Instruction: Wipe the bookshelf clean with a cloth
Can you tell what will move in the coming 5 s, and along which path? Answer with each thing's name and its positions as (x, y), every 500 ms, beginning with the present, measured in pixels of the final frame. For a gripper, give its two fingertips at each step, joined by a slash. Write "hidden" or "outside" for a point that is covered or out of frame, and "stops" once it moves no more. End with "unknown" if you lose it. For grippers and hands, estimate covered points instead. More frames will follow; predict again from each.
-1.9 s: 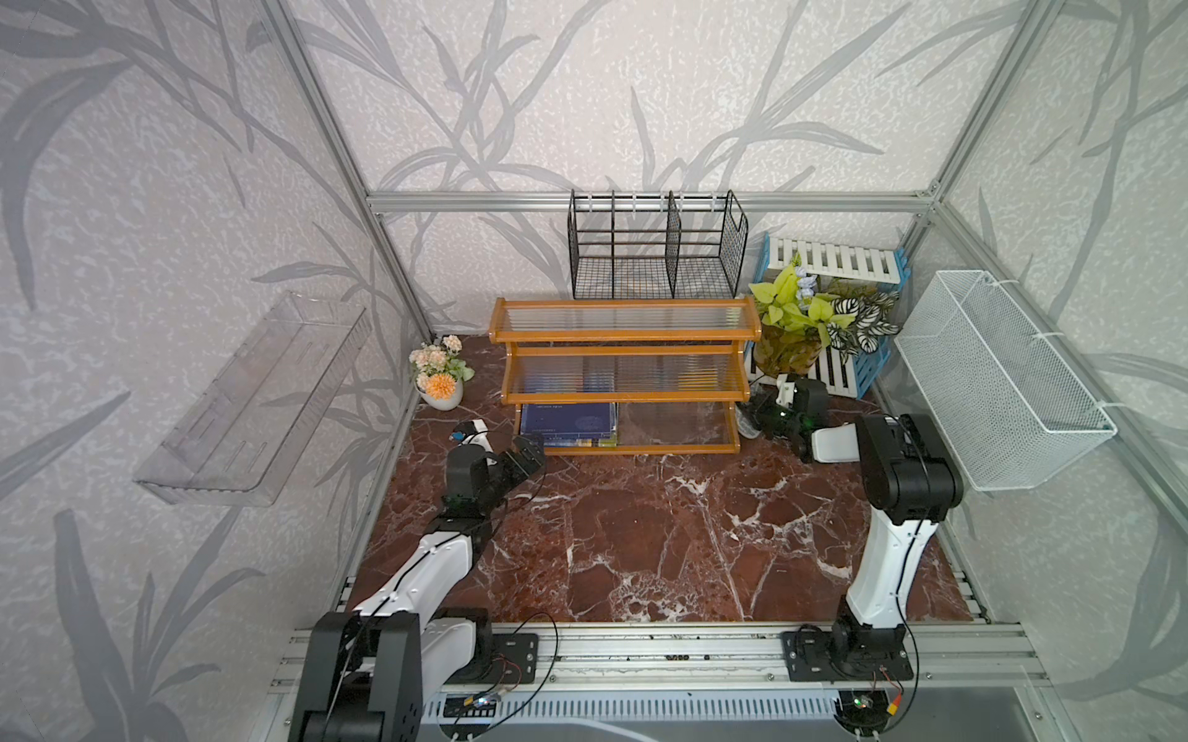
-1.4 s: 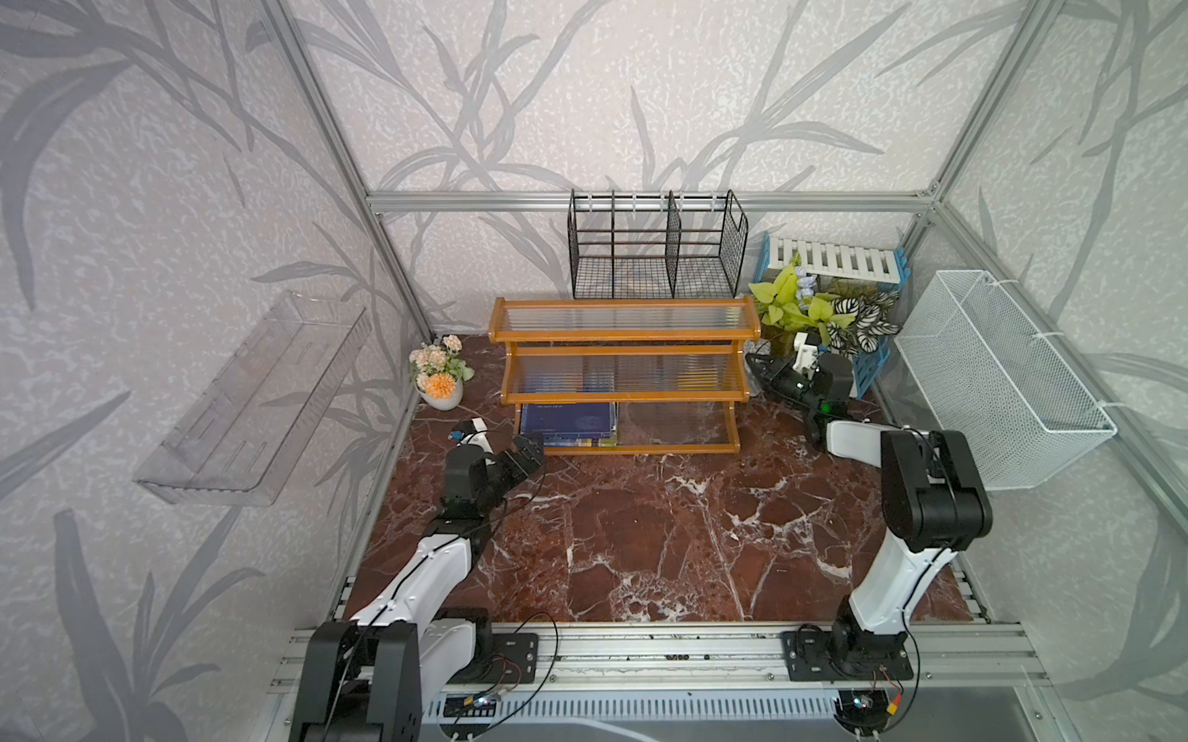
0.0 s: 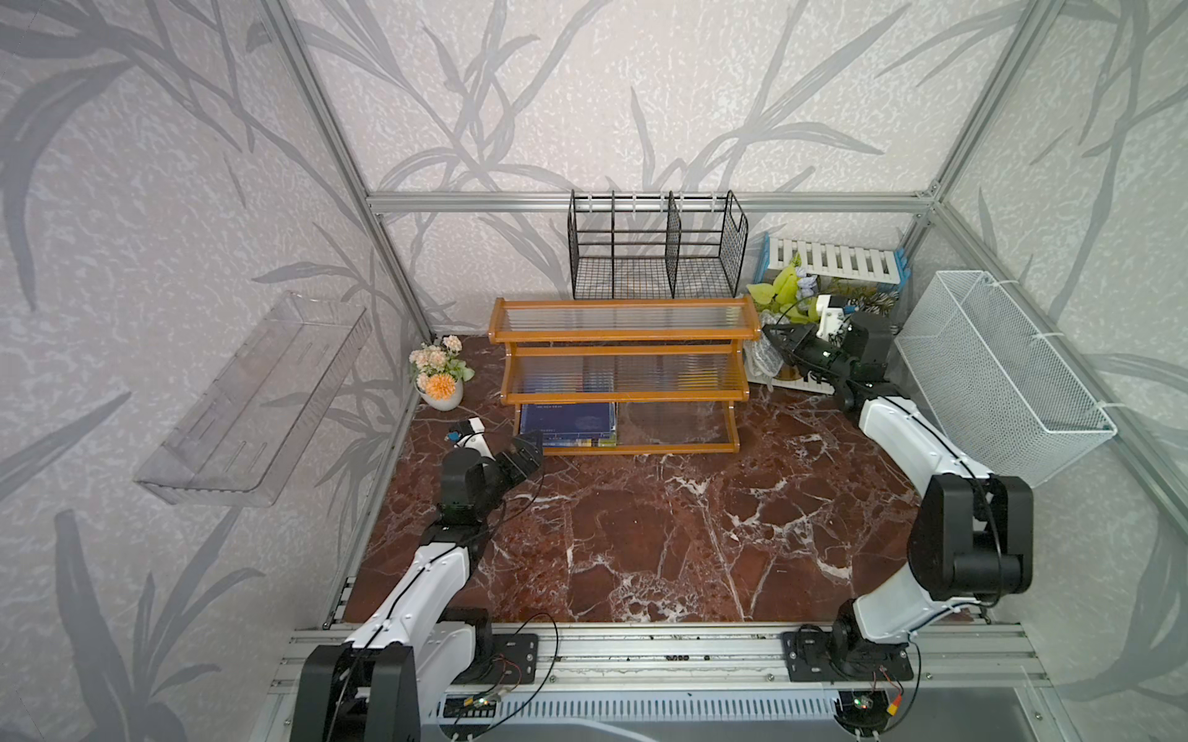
grey cloth: (763, 354) (761, 342) (771, 328) (786, 390) (760, 430) (747, 429) (758, 434) (751, 429) (747, 414) (748, 399) (753, 376)
right gripper: (763, 336)/(769, 326) (759, 332)/(765, 323) (764, 323)/(770, 313) (781, 380)/(786, 371) (750, 421)/(754, 411) (736, 425)/(740, 416) (747, 432)/(750, 423) (738, 429)/(740, 420) (735, 413)/(738, 404) (741, 400)/(744, 390) (750, 374)/(754, 365)

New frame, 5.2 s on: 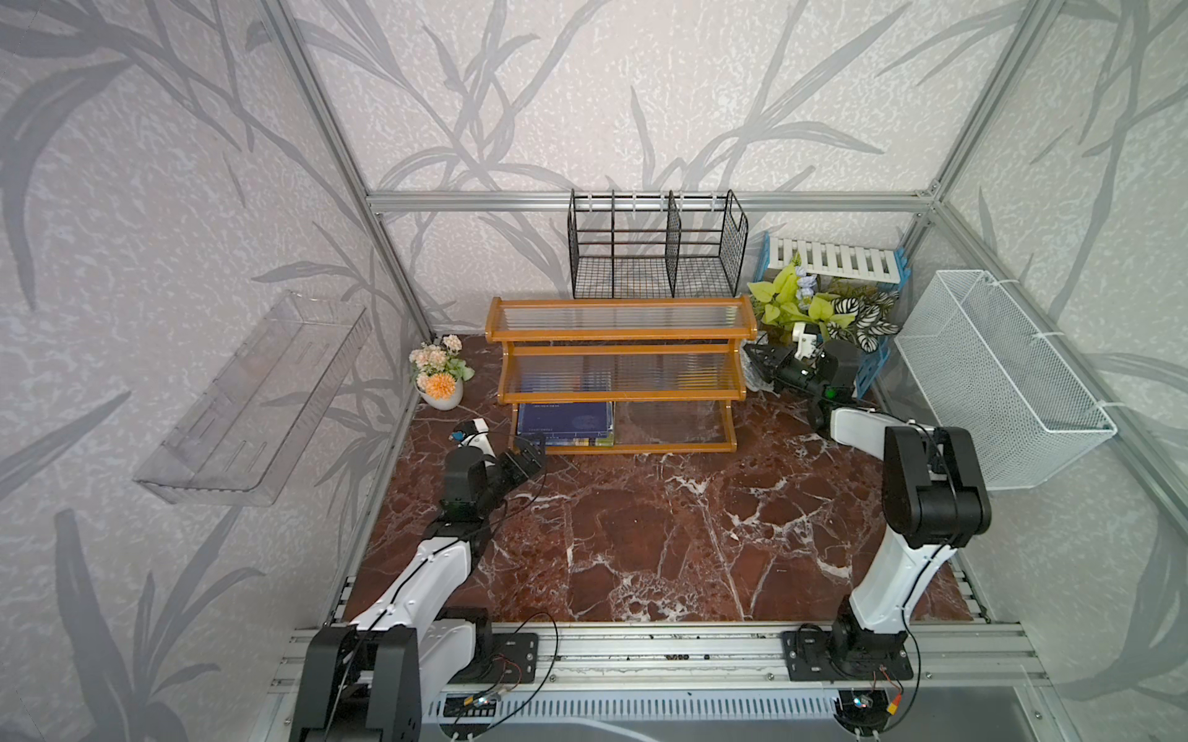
grey cloth: (755, 367) (766, 336) (770, 344) (718, 443) (641, 493) (636, 499) (642, 501) (642, 501) (638, 503) (616, 496) (531, 462)
left gripper: (531, 438)/(544, 458) (531, 438)/(543, 458) (532, 443)/(545, 463) (545, 463)/(556, 484) (554, 471)/(562, 493) (575, 482)/(581, 505) (614, 501)/(616, 529) (665, 495)/(663, 529) (654, 492)/(651, 517) (623, 482)/(623, 498) (523, 451)/(534, 457)
right gripper: (754, 364)/(757, 354) (763, 326)/(768, 316) (773, 338)/(779, 329) (712, 440)/(718, 432) (637, 490)/(641, 481) (649, 509)/(651, 495) (707, 510)/(702, 488) (718, 521)/(715, 497) (724, 522)/(721, 498) stops

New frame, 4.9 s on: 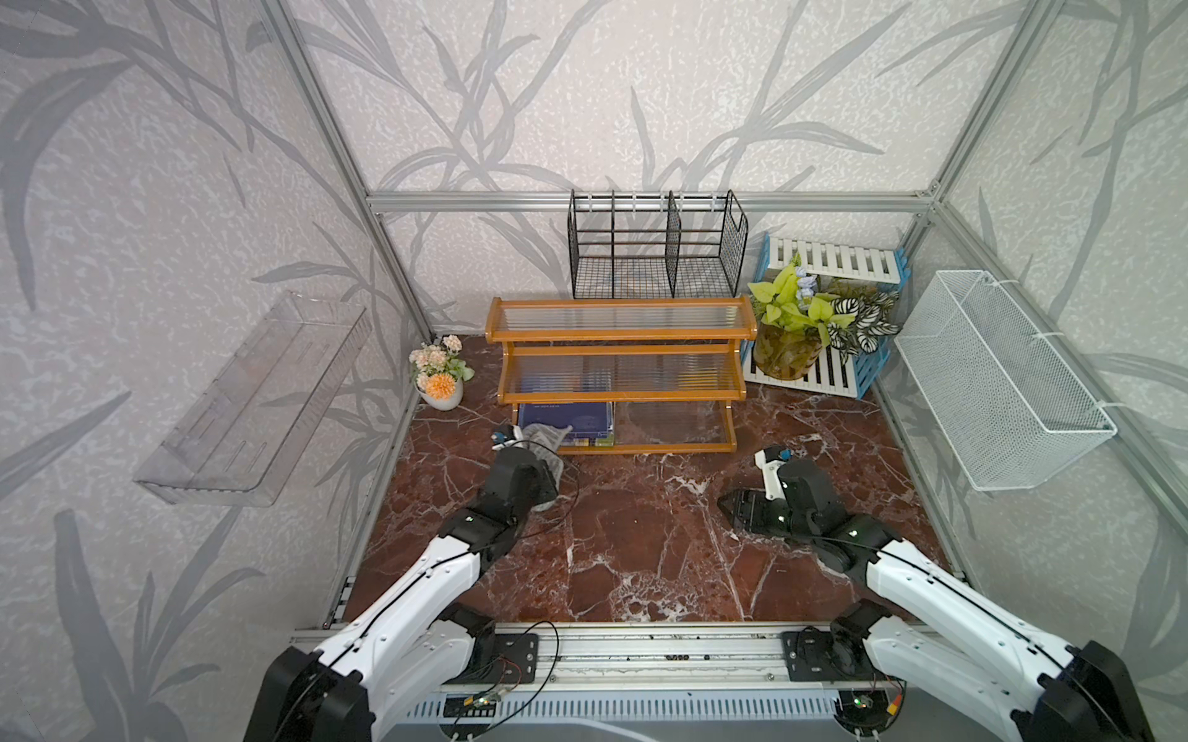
grey cloth: (544, 462) (483, 464) (484, 445) (492, 425) (494, 408) (493, 392) (492, 375) (491, 358) (484, 342) (478, 325) (472, 333)
left gripper: (535, 451)/(546, 456) (479, 451)/(486, 460) (490, 440)/(496, 451) (501, 421)/(505, 432) (501, 403)/(505, 414) (500, 385)/(504, 396) (499, 367)/(502, 378) (497, 349)/(500, 360) (492, 333)/(495, 344) (487, 317)/(490, 327) (481, 327)/(485, 337)
right gripper: (724, 514)/(724, 493) (720, 510)/(722, 490) (715, 503)/(716, 482) (709, 497)/(715, 477) (711, 495)/(716, 475) stops

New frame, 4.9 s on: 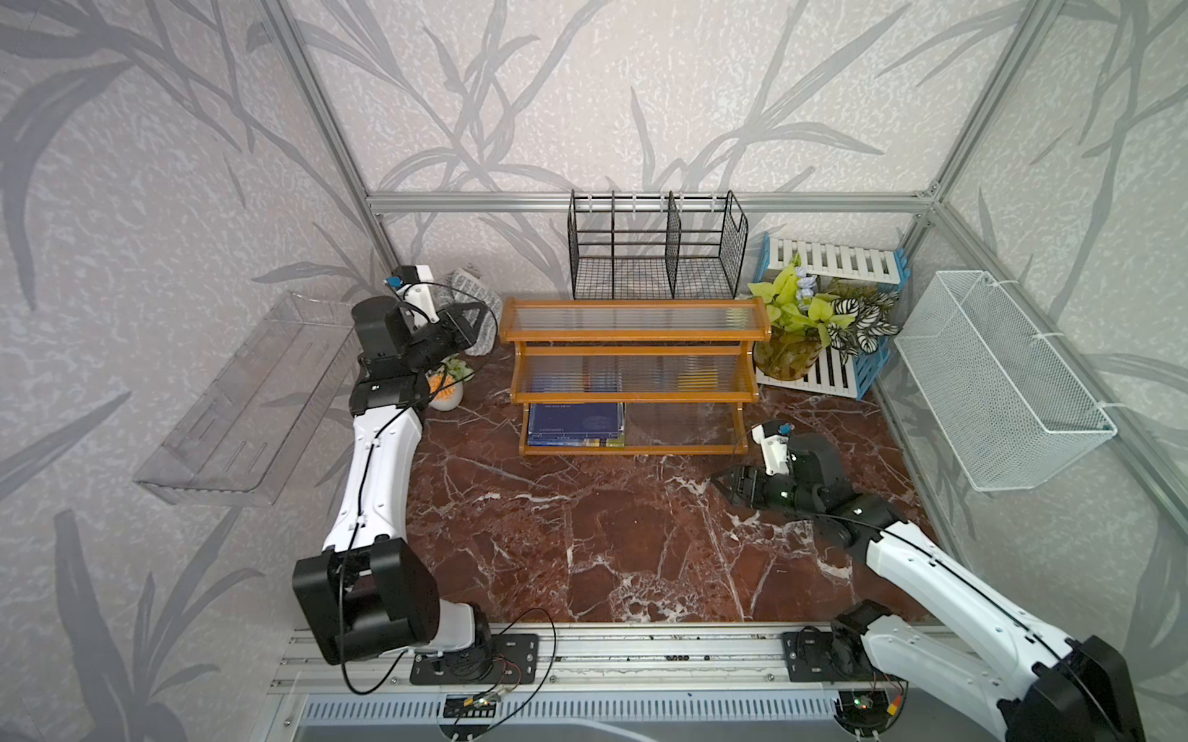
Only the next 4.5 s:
grey cloth: (473, 312) (476, 406) (501, 436) (505, 446) (516, 458) (607, 503) (667, 524) (667, 522) (656, 520) (653, 519)
left gripper: (483, 304)/(486, 313) (483, 404)/(489, 415) (510, 433)/(514, 444) (514, 444)/(518, 456) (525, 458)/(529, 469) (613, 501)/(614, 516) (680, 525)/(679, 538) (698, 526)/(694, 555) (603, 454)/(613, 483) (521, 431)/(537, 452)
right gripper: (716, 490)/(724, 471) (716, 490)/(724, 472) (714, 492)/(722, 473) (714, 492)/(721, 473) (719, 491)/(726, 472) (731, 487)/(738, 468) (738, 487)/(745, 469) (745, 488)/(752, 469) (795, 463)/(809, 444) (803, 464)/(816, 442)

